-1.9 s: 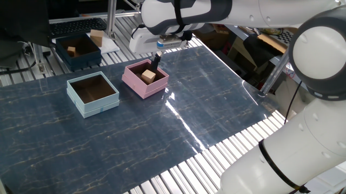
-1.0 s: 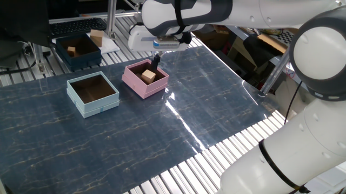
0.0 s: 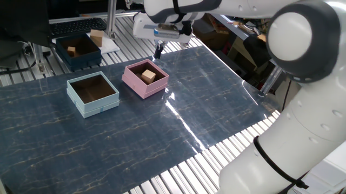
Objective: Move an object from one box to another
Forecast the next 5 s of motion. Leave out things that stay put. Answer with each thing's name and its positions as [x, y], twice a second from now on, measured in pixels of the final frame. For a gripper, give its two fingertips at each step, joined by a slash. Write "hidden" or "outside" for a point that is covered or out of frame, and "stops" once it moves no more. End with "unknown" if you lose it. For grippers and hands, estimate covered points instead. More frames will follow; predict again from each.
robot gripper: [156, 58]/[158, 59] [156, 55]/[158, 56] [156, 55]/[158, 56] [156, 55]/[158, 56] [156, 55]/[158, 56] [156, 55]/[158, 56] [156, 56]/[159, 57] [155, 59]/[157, 61] [153, 61]/[157, 63] [150, 62]/[157, 64] [147, 62]/[158, 66]

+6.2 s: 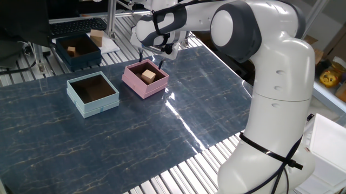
wooden cube: [148, 77] [148, 77] [148, 77] [148, 77] [148, 77] [148, 77] [148, 77] [148, 77] [147, 77] [147, 75] [147, 69]
robot gripper: [140, 62]/[159, 69] [140, 64]/[159, 71] [140, 66]/[158, 73] [140, 68]/[158, 75] [140, 70]/[158, 77] [141, 70]/[158, 77] [141, 70]/[157, 76] [143, 71]/[155, 75] [144, 72]/[154, 75] [143, 70]/[153, 73] [143, 63]/[154, 67]

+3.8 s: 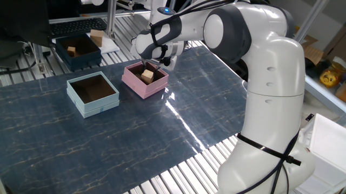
wooden cube: [148, 77] [147, 77] [147, 73] [148, 64] [147, 59] [144, 59] [143, 60] [143, 60] [129, 82] [131, 100] [132, 103]
robot gripper: [144, 72]/[154, 75] [143, 72]/[154, 75] [143, 66]/[153, 70] [143, 58]/[155, 62] [141, 54]/[154, 58] [138, 54]/[151, 58] [137, 54]/[150, 59] stops

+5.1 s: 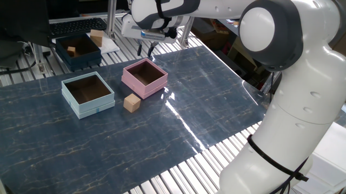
robot gripper: [138, 56]/[149, 57] [139, 56]/[148, 57] [139, 56]/[147, 58] [133, 59]/[141, 60] [129, 67]/[136, 67] [129, 75]/[135, 76] [130, 80]/[135, 82] [132, 83]/[135, 85] [134, 85]/[136, 86] [129, 82]/[140, 87] [125, 80]/[145, 90]

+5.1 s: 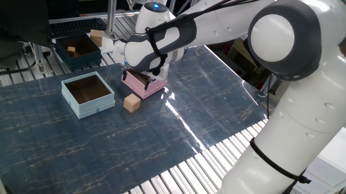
robot gripper: [124, 80]/[145, 90] [124, 80]/[145, 91] [125, 80]/[145, 93] [125, 83]/[144, 97] [123, 89]/[142, 101] [124, 91]/[141, 102] [125, 93]/[140, 103] [126, 95]/[139, 104] stops

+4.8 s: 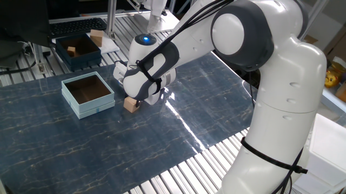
wooden cube: [131, 104] [132, 97] [128, 89] [121, 83] [117, 80] [116, 80] [116, 80] [114, 82] [109, 86] [104, 89] [99, 93]
robot gripper: [128, 99]/[137, 106] [127, 92]/[138, 100] [122, 84]/[134, 92] [116, 77]/[128, 86] [111, 75]/[123, 84] [110, 75]/[122, 83] [109, 76]/[123, 83] [107, 77]/[121, 84] [101, 81]/[117, 87] [96, 84]/[112, 90] [91, 87]/[108, 94]

